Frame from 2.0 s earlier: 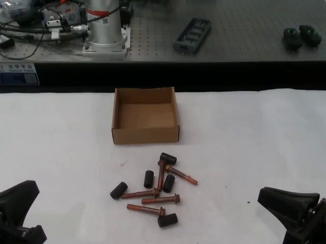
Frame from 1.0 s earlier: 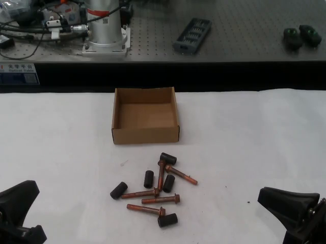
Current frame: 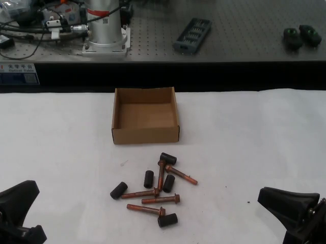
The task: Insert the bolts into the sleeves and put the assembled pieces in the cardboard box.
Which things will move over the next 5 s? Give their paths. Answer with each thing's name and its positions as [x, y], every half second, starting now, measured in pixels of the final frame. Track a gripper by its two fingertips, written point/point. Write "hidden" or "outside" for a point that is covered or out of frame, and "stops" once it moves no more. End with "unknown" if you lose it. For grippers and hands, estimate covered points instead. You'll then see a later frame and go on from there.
copper bolt: [147, 209] [147, 209] [147, 209] [147, 209] [147, 209] [147, 209] [148, 217] [150, 225] [150, 228] stops
black sleeve: [168, 220] [168, 220] [168, 220] [168, 220] [168, 220] [168, 220] [171, 227] [174, 233] [175, 236] stops
robot's left gripper: [28, 191]/[29, 191] [28, 191]/[29, 191] [31, 168]/[31, 168] [7, 79]/[7, 79] [105, 191]/[106, 191] [143, 182]/[145, 186] [141, 198]/[140, 212] [153, 209]/[151, 223] [163, 205]/[162, 219] [167, 194]/[168, 206] [146, 226]/[149, 237]
robot's right gripper: [265, 193]/[267, 192] [265, 193]/[267, 192] [293, 130]/[293, 130] [283, 60]/[283, 60] [223, 177]/[224, 176] [207, 161]/[208, 160] [213, 175]/[218, 170] [212, 174]/[217, 170] [215, 171]/[220, 167] stops

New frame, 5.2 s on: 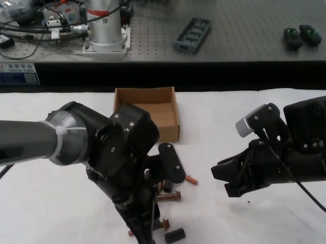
copper bolt: [150, 228] [152, 231] [153, 233] [118, 196] [83, 158] [48, 141] [18, 153] [10, 154] [17, 143] [24, 132] [113, 131]
black sleeve: [175, 236] [176, 238] [178, 239] [178, 240] [179, 241] [179, 241] hidden hidden hidden [164, 219] [175, 197]
robot's left gripper: [148, 222]/[152, 233] [152, 223]/[156, 237] [152, 232]/[155, 241] [156, 218]/[158, 222] [103, 153]/[108, 154] [40, 134]/[45, 135] [6, 146]/[12, 147] [3, 156]/[9, 157] [3, 157]/[9, 158] [17, 145]/[23, 145] [91, 117]/[94, 117]
robot's right gripper: [216, 171]/[221, 167] [219, 169]/[225, 165] [221, 171]/[226, 168] [220, 184]/[225, 181] [176, 175]/[182, 172] [200, 236]/[200, 220] outside outside/[172, 235] outside/[179, 233] [165, 206]/[167, 202] [199, 167]/[202, 164]

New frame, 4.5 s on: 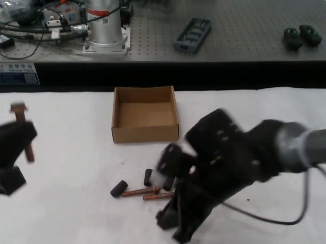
copper bolt: [24, 132] [113, 131] [182, 129] [171, 128] [164, 126] [164, 123] [165, 120] [169, 127] [169, 135] [171, 129] [167, 124]
black sleeve: [164, 219] [175, 197] [183, 179] [178, 176] [175, 172] [174, 167] [173, 163] [172, 163] [171, 166] [173, 153] [168, 132]
robot's left gripper: [17, 145]/[23, 145] [91, 117]/[94, 117] [186, 131]/[189, 132] [172, 135]/[175, 136] [158, 115]/[162, 116] [158, 110]/[161, 110] [165, 118]/[168, 119] [171, 122]/[174, 123] [169, 133]/[172, 134] [171, 126]/[173, 127] [154, 121]/[170, 129]
robot's right gripper: [165, 206]/[167, 202] [199, 167]/[202, 164] [182, 183]/[184, 179] [175, 171]/[177, 167] [174, 176]/[176, 172] [172, 166]/[174, 162] [172, 166]/[173, 162] [171, 166]/[173, 162] [170, 168]/[172, 164] [173, 152]/[174, 148] [177, 143]/[178, 140]

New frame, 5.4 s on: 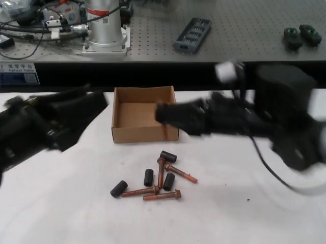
copper bolt: [163, 120] [142, 94] [150, 111] stops
black sleeve: [161, 113] [140, 88] [150, 111] stops
copper bolt: [142, 192] [142, 192] [142, 192] [142, 192] [142, 192] [142, 192] [142, 192] [142, 192] [138, 176] [101, 122] [14, 117]
copper bolt: [162, 196] [162, 196] [162, 196] [162, 196] [162, 196] [162, 196] [162, 196] [164, 199] [165, 202] stops
robot's left gripper: [99, 92]/[112, 94] [25, 114]/[43, 117] [10, 148]/[30, 152] [42, 145]/[60, 151] [125, 157]/[135, 172] [135, 170]/[140, 186] [138, 185]/[141, 201] [144, 196]/[144, 204] [145, 188]/[146, 191] [122, 124]/[125, 126] [4, 114]/[11, 115]
robot's right gripper: [158, 112]/[160, 111] [138, 87]/[142, 87] [143, 87]/[157, 88] [175, 126]/[186, 122] [218, 160]/[227, 155] [234, 180]/[243, 176] [225, 214]/[233, 209] [223, 212]/[231, 206] [222, 207]/[231, 202] [186, 170]/[197, 169] [144, 172]/[158, 171]

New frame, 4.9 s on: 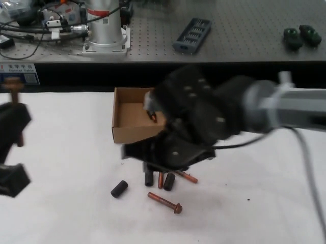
copper bolt: [17, 111] [12, 137] [47, 162] [45, 161] [45, 161] [64, 133] [108, 117] [139, 119] [132, 111] [143, 112] [141, 105]
black sleeve: [149, 177] [149, 177] [151, 174] [150, 174] [148, 175] [155, 161] [160, 168] [159, 179] [158, 170] [158, 162] [159, 152]
robot's left gripper: [32, 117]/[38, 118] outside/[6, 135] [44, 164]/[48, 165] [42, 163]/[47, 164] [42, 163]/[47, 164] [32, 140]/[37, 141] [109, 116]/[112, 115] [142, 116]/[144, 114] [134, 117]/[136, 115] [145, 113]/[147, 112] [143, 108]/[145, 107]
robot's right gripper: [146, 171]/[159, 171] [147, 178]/[160, 177] [147, 170]/[160, 170] [143, 167]/[153, 167] [140, 176]/[149, 176] [155, 174]/[160, 173] [169, 170]/[172, 169] [161, 184]/[162, 181] [160, 173]/[160, 170] [160, 167]/[160, 164] [160, 157]/[161, 154]

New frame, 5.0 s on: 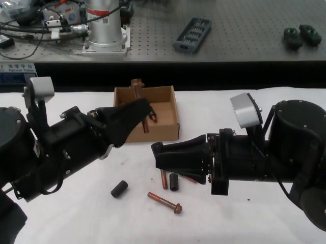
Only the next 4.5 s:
copper bolt: [141, 105] [145, 114] [146, 115] [147, 117] [148, 115] [149, 118] [151, 122] [153, 127] [150, 125] [149, 124]
robot's left gripper: [143, 108]/[145, 107] [146, 116]/[149, 115] [146, 117]/[149, 117] [148, 119]/[151, 118] [149, 119]/[151, 119] [148, 113]/[151, 113] [150, 115]/[153, 114] [155, 130]/[157, 130] [151, 128]/[153, 128] [147, 121]/[149, 120]

